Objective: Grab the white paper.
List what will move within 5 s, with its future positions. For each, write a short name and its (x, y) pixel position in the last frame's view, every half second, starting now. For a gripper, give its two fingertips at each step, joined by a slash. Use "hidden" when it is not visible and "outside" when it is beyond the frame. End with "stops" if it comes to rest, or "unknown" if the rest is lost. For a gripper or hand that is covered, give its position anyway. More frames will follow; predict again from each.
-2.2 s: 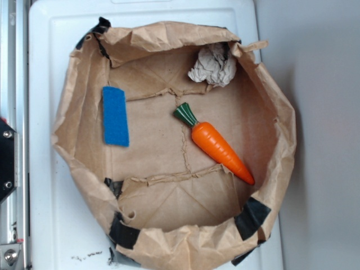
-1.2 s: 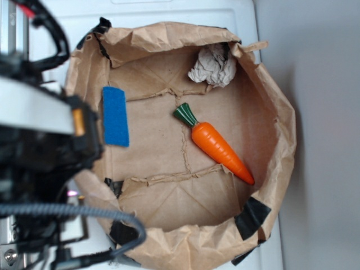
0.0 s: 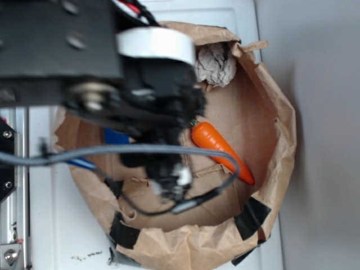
black robot gripper: (157, 93)/(157, 149) (203, 96)/(203, 152) (218, 93)/(218, 149) (216, 82)/(216, 135) (211, 65)/(211, 113) (214, 64)/(214, 109) (215, 66)/(213, 107) (218, 55)/(217, 98) (219, 49)/(223, 92) (215, 53)/(228, 92) (203, 55)/(216, 93)

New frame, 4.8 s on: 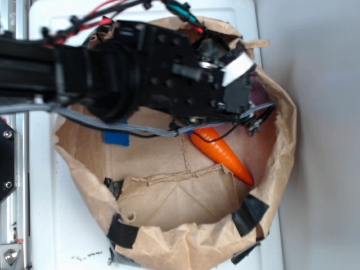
crumpled white paper: hidden hidden hidden (218, 65) (221, 67) (223, 67) (224, 67) (221, 66) (221, 66) (225, 69) (229, 74)
black robot gripper: (207, 60)/(221, 97) (198, 48)/(209, 88) (189, 37)/(197, 79) (195, 48)/(208, 86) (198, 57)/(214, 90) (201, 68)/(211, 89) (199, 75)/(204, 87) (183, 53)/(193, 86) (195, 50)/(210, 85) (206, 53)/(224, 86) (217, 59)/(236, 89)

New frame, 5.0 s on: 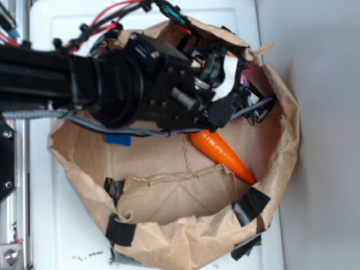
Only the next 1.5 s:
crumpled white paper: (229, 74) (229, 77) (229, 79) (229, 82)
black robot gripper: (217, 59)/(236, 89) (216, 63)/(234, 92) (216, 68)/(232, 94) (215, 72)/(230, 97)

